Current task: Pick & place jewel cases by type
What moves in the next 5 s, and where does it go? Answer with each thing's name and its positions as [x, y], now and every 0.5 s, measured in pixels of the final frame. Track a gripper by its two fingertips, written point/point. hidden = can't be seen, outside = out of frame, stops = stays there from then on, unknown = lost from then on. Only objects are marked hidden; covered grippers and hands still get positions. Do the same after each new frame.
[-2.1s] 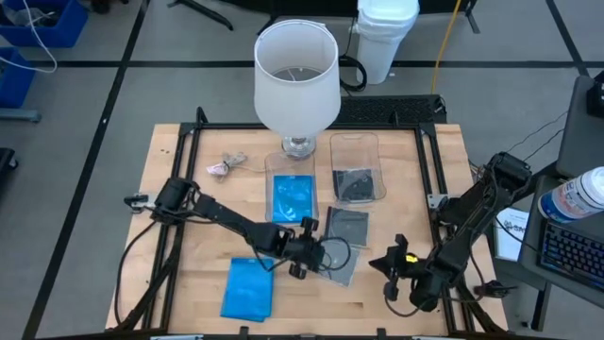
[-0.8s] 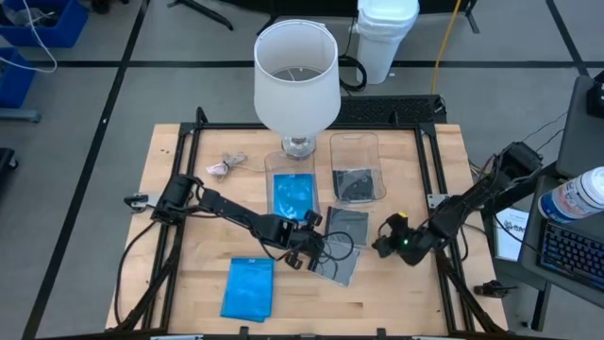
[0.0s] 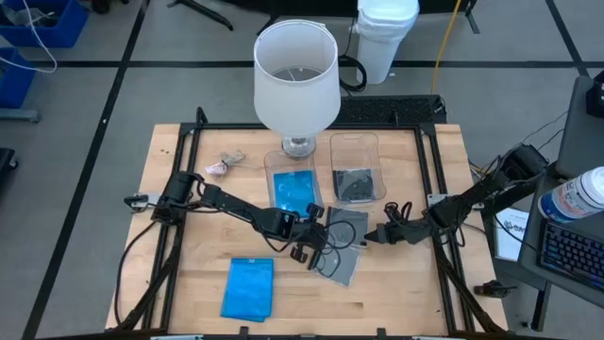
gray and black pouch: [346, 228] [346, 228] [346, 228] [345, 228] [344, 228] [343, 228] [342, 227] [342, 226] [342, 230] [341, 236] [347, 205]
robot's left gripper: [321, 231]/[321, 232] [322, 231]/[321, 233] [322, 230]/[321, 233] [324, 231]/[323, 233] [324, 231]/[323, 234] [325, 234]/[324, 237] [326, 237]/[325, 239] [326, 241]/[325, 244] [324, 263]/[322, 266] [295, 291]/[294, 293] [283, 291]/[281, 293]
robot's right gripper: [366, 237]/[369, 237] [367, 241]/[370, 241] [369, 236]/[373, 235] [369, 237]/[374, 236] [365, 235]/[370, 234] [362, 234]/[366, 233] [356, 230]/[360, 228] [356, 234]/[357, 233] [357, 242]/[357, 241] [356, 238]/[356, 236] [370, 177]/[371, 176]

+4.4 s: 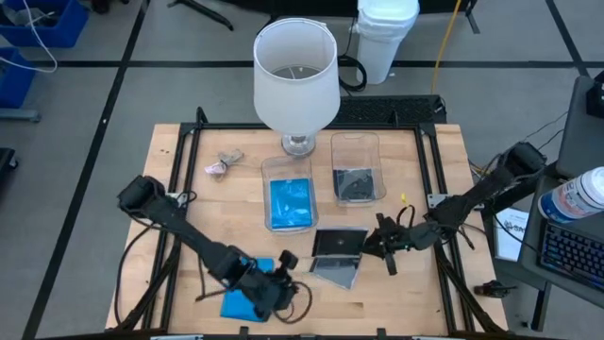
gray and black pouch: [340, 242] [346, 211] [352, 180] [355, 166] [353, 174] [353, 176] [354, 181] stops
robot's left gripper: [300, 288]/[299, 291] [284, 293]/[282, 295] [282, 288]/[280, 291] [281, 286]/[279, 288] [282, 287]/[280, 289] [282, 287]/[280, 289] [284, 286]/[283, 288] [287, 277]/[286, 279] [233, 275]/[232, 279] [208, 289]/[207, 292] [209, 289]/[207, 291]
robot's right gripper: [355, 247]/[355, 245] [366, 191]/[367, 189] [375, 171]/[376, 170] [366, 171]/[368, 171] [363, 178]/[365, 178] [369, 176]/[373, 174] [371, 177]/[380, 172] [369, 193]/[369, 192] [338, 275]/[338, 275] [301, 300]/[301, 300] [283, 279]/[283, 279]

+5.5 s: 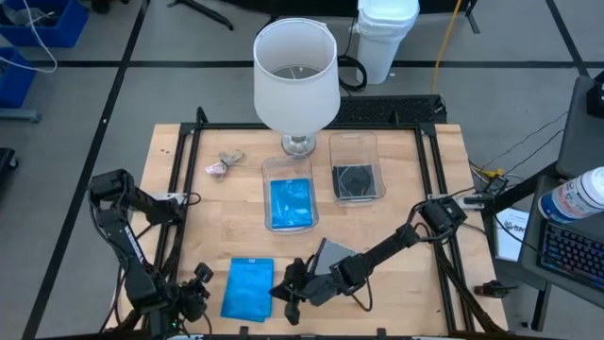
blue pouch: [246, 293] [246, 293] [246, 293] [246, 293] [246, 293] [248, 293] [256, 292] [261, 292] stops
robot's left gripper: [210, 295]/[208, 297] [213, 294]/[211, 296] [222, 288]/[220, 290] [221, 285]/[219, 287] [228, 285]/[227, 287] [232, 288]/[230, 290] [234, 288]/[233, 290] [235, 289]/[233, 291] [233, 294]/[232, 296] [246, 289]/[245, 291] [248, 281]/[247, 284]
robot's right gripper: [270, 292]/[270, 292] [279, 295]/[279, 295] [274, 295]/[279, 288] [273, 289]/[280, 282] [270, 290]/[276, 284] [268, 292]/[273, 285] [277, 288]/[283, 281] [283, 289]/[290, 282] [283, 292]/[290, 286] [282, 292]/[288, 285] [285, 299]/[292, 292]

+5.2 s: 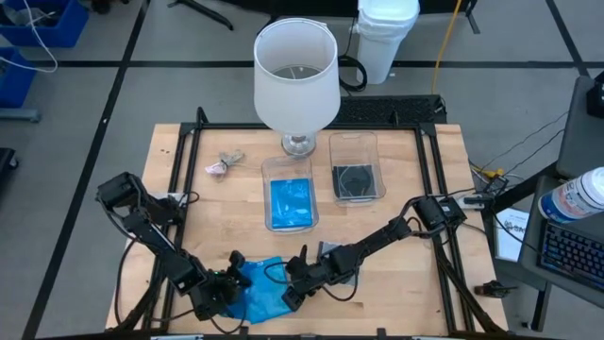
robot's left gripper: [248, 281]/[247, 284] [247, 281]/[246, 284] [249, 282]/[248, 284] [250, 282]/[249, 284] [251, 281]/[250, 283] [251, 281]/[251, 284] [252, 285]/[251, 288] [254, 296]/[252, 298] [228, 323]/[226, 326] [236, 329]/[234, 331] [245, 320]/[244, 323]
robot's right gripper: [288, 303]/[295, 296] [278, 308]/[284, 301] [272, 301]/[276, 293] [282, 293]/[287, 285] [285, 311]/[291, 304] [281, 317]/[287, 312] [285, 311]/[292, 305] [285, 309]/[292, 303] [285, 310]/[291, 303] [283, 310]/[289, 303] [280, 308]/[286, 301]

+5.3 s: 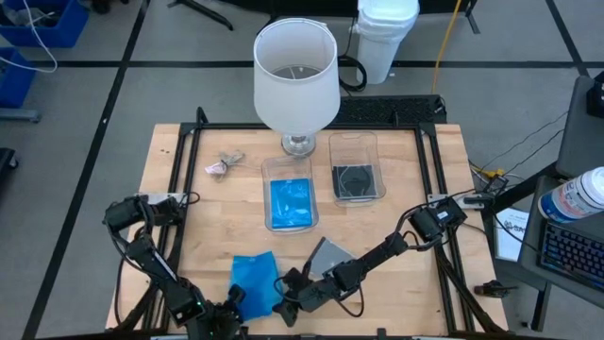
blue pouch: [259, 287] [255, 288] [252, 289] [257, 258] [267, 206] [283, 189] [296, 174] [300, 182] [301, 188] [302, 191] [304, 193]
blue pouch: [291, 203] [291, 203] [291, 203] [291, 203] [291, 203] [297, 199] [305, 194] [305, 194] [305, 195] [305, 195] hidden
clear plastic container: [290, 194] [290, 194] [290, 194] [290, 194] [290, 194] [296, 190] [303, 185] stops
robot's left gripper: [244, 321]/[243, 324] [243, 322]/[242, 325] [235, 331]/[233, 333] [234, 332]/[232, 334] [235, 330]/[234, 332] [233, 325]/[231, 328] stops
robot's right gripper: [274, 305]/[278, 298] [274, 301]/[274, 300] [272, 310]/[273, 309] [273, 305]/[273, 303] [286, 230]/[287, 229] [284, 209]/[285, 209] [313, 199]/[314, 199] [314, 206]/[316, 205] [314, 208]/[317, 207] [315, 207]/[320, 204] [312, 195]/[320, 189]

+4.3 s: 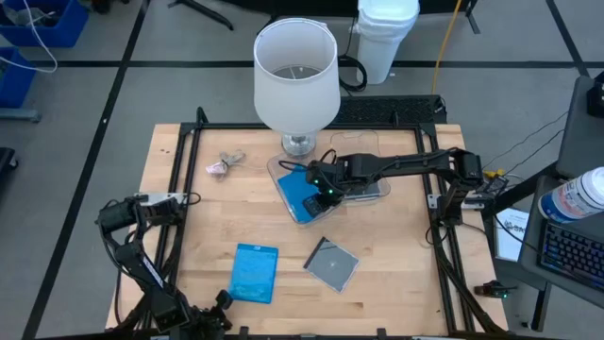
robot's left gripper: [231, 327]/[229, 329] [232, 326]/[230, 328] [237, 323]/[236, 326] [261, 316]/[260, 319] [292, 257]/[292, 262] [310, 216]/[309, 234] [333, 209]/[335, 226] [316, 199]/[320, 215] [305, 206]/[306, 220] [292, 218]/[292, 219] [286, 222]/[286, 224]
robot's right gripper: [316, 208]/[319, 206] [314, 201]/[321, 196] [313, 188]/[320, 180] [317, 212]/[318, 211] [330, 230]/[330, 230] [371, 210]/[371, 210] [383, 210]/[383, 210] [396, 208]/[396, 208] [392, 220]/[392, 220] [383, 226]/[383, 226] [377, 234]/[377, 234]

